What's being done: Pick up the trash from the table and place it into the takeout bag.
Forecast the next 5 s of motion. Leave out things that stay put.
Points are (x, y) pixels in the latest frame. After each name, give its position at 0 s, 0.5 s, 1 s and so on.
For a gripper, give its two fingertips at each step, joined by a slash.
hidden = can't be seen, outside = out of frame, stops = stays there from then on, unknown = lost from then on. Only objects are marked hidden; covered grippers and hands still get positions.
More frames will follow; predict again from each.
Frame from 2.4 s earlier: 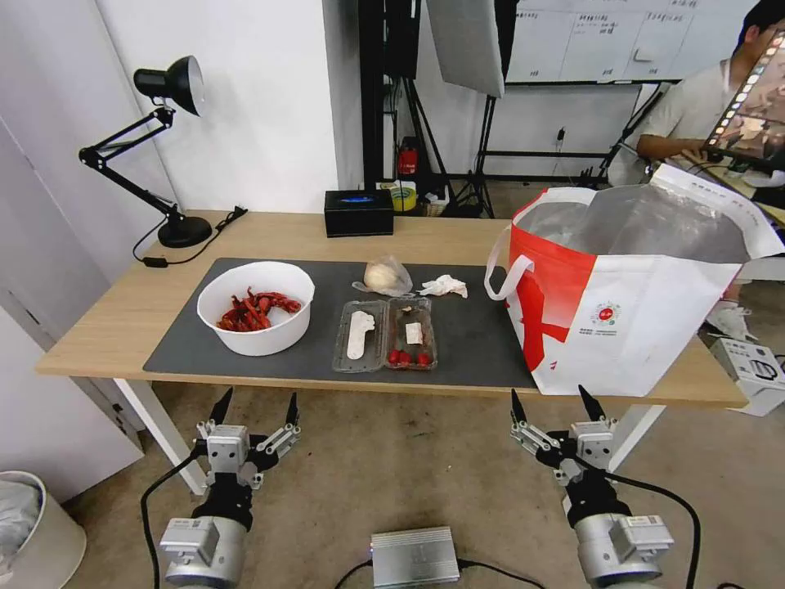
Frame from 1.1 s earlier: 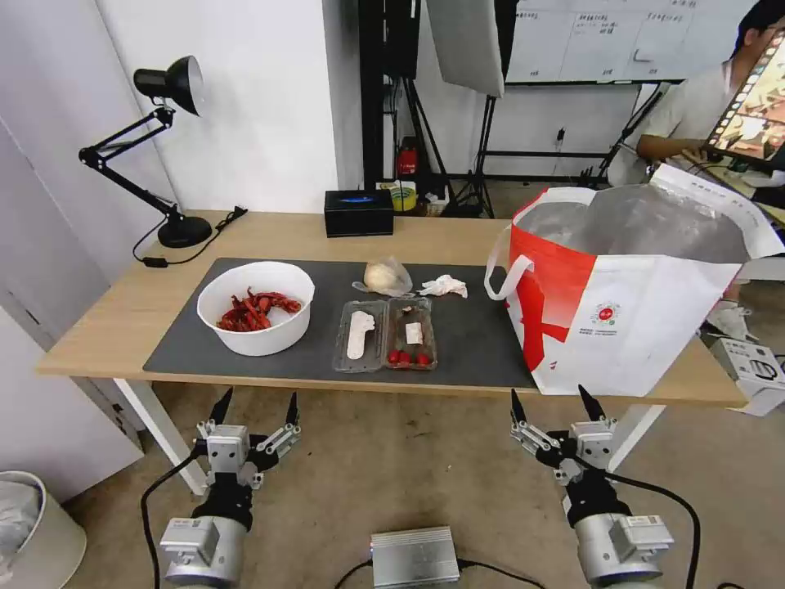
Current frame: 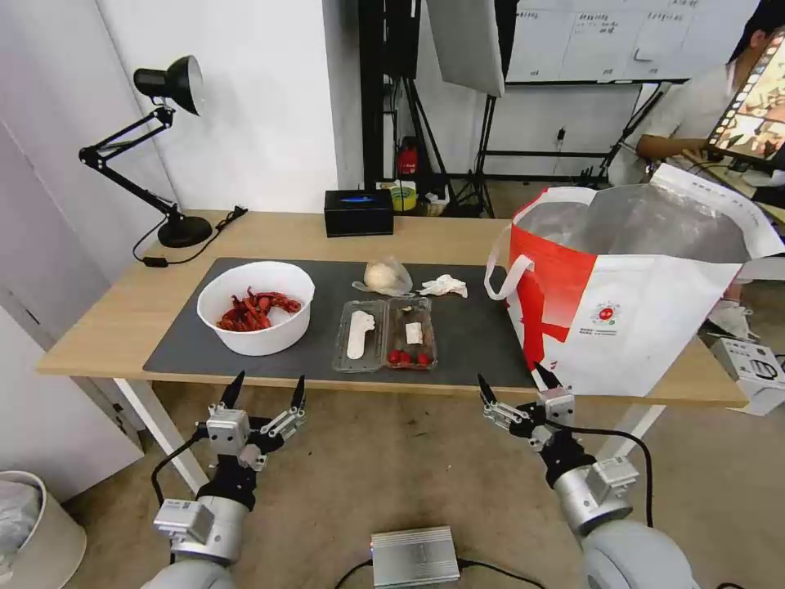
robot's left gripper: (241, 376)/(303, 379) (244, 391)/(305, 394) (271, 396)/(323, 384) (342, 407)/(372, 375) (369, 401)/(391, 365) (375, 382)/(397, 346) (374, 377)/(396, 341) (371, 375)/(392, 339) (360, 374)/(379, 337) (361, 371)/(379, 332) (364, 356)/(381, 318)
robot's right gripper: (537, 367)/(480, 379) (538, 373)/(481, 384) (531, 377)/(474, 388) (539, 375)/(480, 389) (549, 373)/(487, 389) (554, 375)/(492, 391) (548, 377)/(487, 393) (546, 380)/(486, 396) (537, 387)/(478, 403) stops

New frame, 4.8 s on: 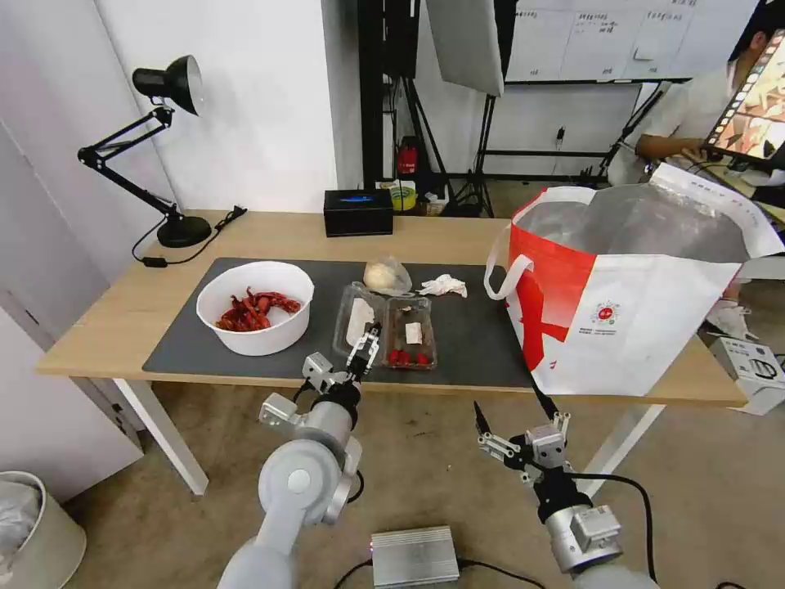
clear plastic clamshell box: (386, 330) (394, 326) (399, 328) (405, 330) stops
robot's left gripper: (363, 364)/(380, 325) (364, 352)/(381, 315) (371, 350)/(389, 313) (400, 357)/(421, 323) (402, 349)/(433, 323) (384, 320)/(410, 326) (425, 337)/(426, 338) (430, 346)/(431, 346) stops
robot's right gripper: (535, 390)/(477, 406) (535, 391)/(476, 407) (535, 395)/(476, 410) (543, 394)/(483, 407) (550, 393)/(489, 406) (558, 391)/(496, 403) (555, 391)/(493, 403) (560, 391)/(498, 402) (538, 368)/(486, 367) (513, 348)/(474, 329) (491, 335)/(458, 313)

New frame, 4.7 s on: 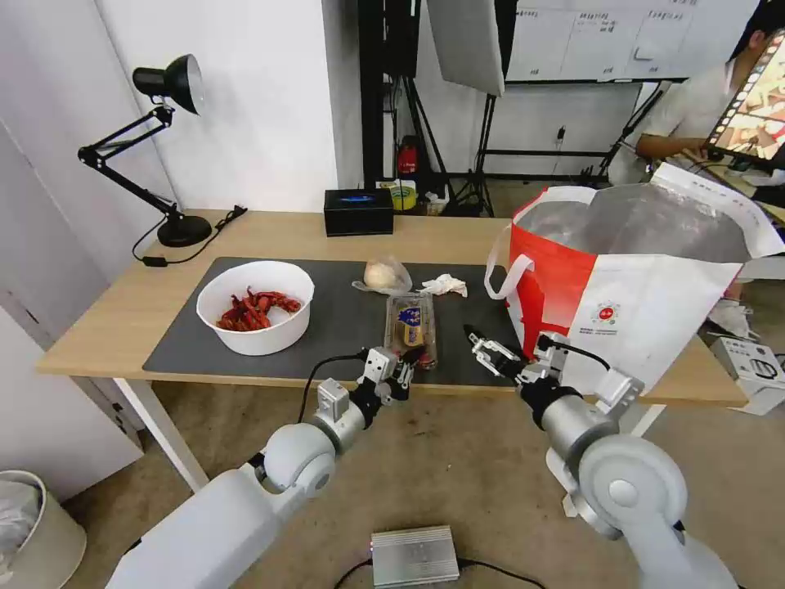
robot's right gripper: (504, 346)/(465, 328) (486, 330)/(455, 306) (464, 332)/(432, 309) (453, 331)/(421, 308) (445, 330)/(413, 307) (434, 329)/(402, 307) (431, 333)/(400, 310) (427, 334)/(395, 311) (428, 331)/(394, 310) (424, 332)/(390, 311) (417, 332)/(399, 320)

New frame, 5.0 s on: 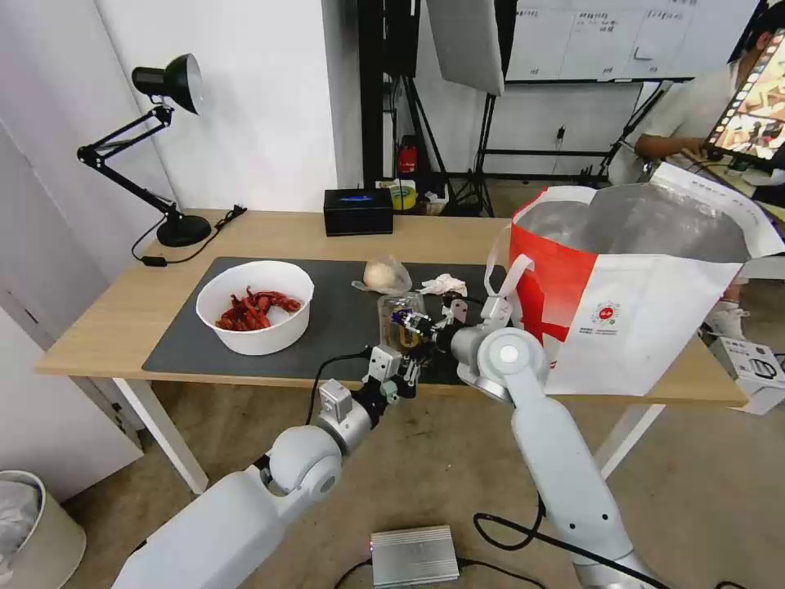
clear plastic clamshell box: (402, 329) (401, 331) (401, 333) (407, 323) (413, 313) (424, 280) (497, 216) (573, 181) (619, 173) (621, 187) (616, 201)
robot's left gripper: (431, 343)/(431, 344) (425, 339)/(425, 339) (393, 339)/(394, 339) (348, 344)/(351, 346) (314, 350)/(345, 359) (291, 350)/(342, 363) (291, 352)/(342, 365) (295, 356)/(346, 369) (302, 362)/(353, 374) stops
robot's right gripper: (417, 332)/(399, 320) (410, 328)/(410, 327) (411, 330)/(411, 330) (414, 329)/(414, 328) (420, 303)/(420, 303) (436, 257)/(436, 257) (506, 196)/(506, 196) (587, 164)/(587, 164) (647, 155)/(647, 155) (650, 171)/(650, 171) (637, 193)/(631, 187)

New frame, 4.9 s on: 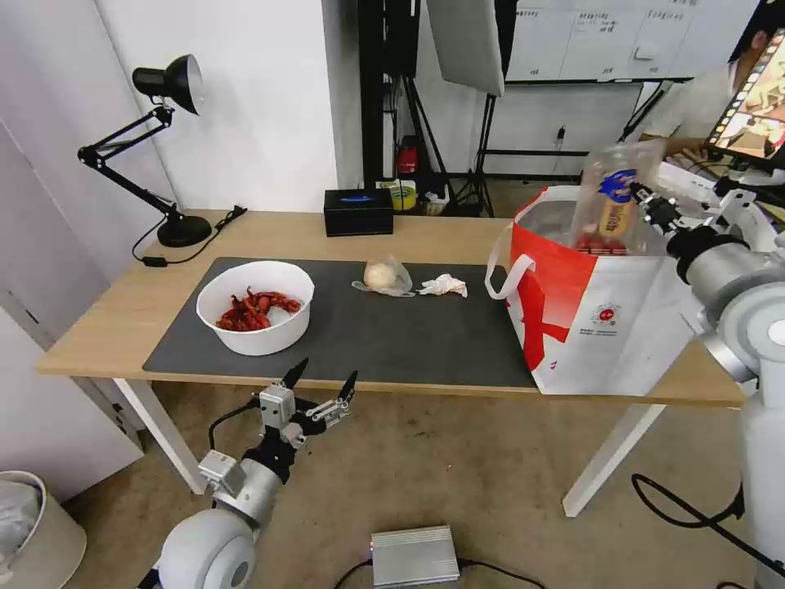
robot's left gripper: (305, 362)/(356, 374) (303, 361)/(355, 373) (298, 359)/(350, 371) (285, 356)/(338, 369) (269, 361)/(323, 373) (262, 371)/(315, 383) (262, 373)/(315, 385) (265, 374)/(318, 387) (262, 373)/(317, 387) (261, 375)/(316, 389) (259, 381)/(314, 394)
robot's right gripper: (639, 190)/(636, 187) (644, 204)/(623, 180) (652, 195)/(617, 159) (542, 272)/(489, 278) (531, 334)/(477, 349) (528, 372)/(474, 386) (530, 373)/(476, 386) (526, 367)/(472, 379) (488, 330)/(437, 335) (459, 304)/(411, 302) (447, 293)/(399, 287)

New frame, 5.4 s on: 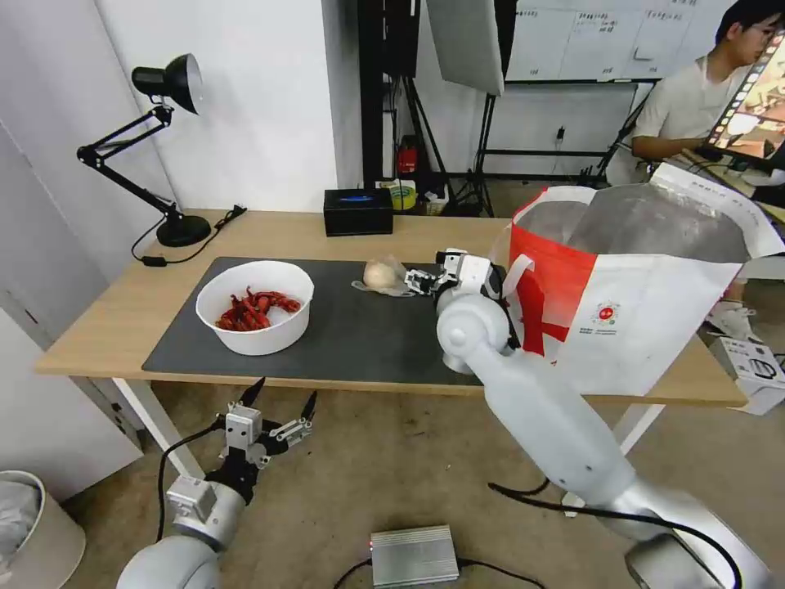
robot's left gripper: (262, 381)/(316, 394) (261, 377)/(315, 389) (260, 375)/(315, 387) (265, 375)/(318, 388) (268, 373)/(321, 387) (268, 374)/(321, 388) (267, 372)/(320, 386) (271, 370)/(324, 384) stops

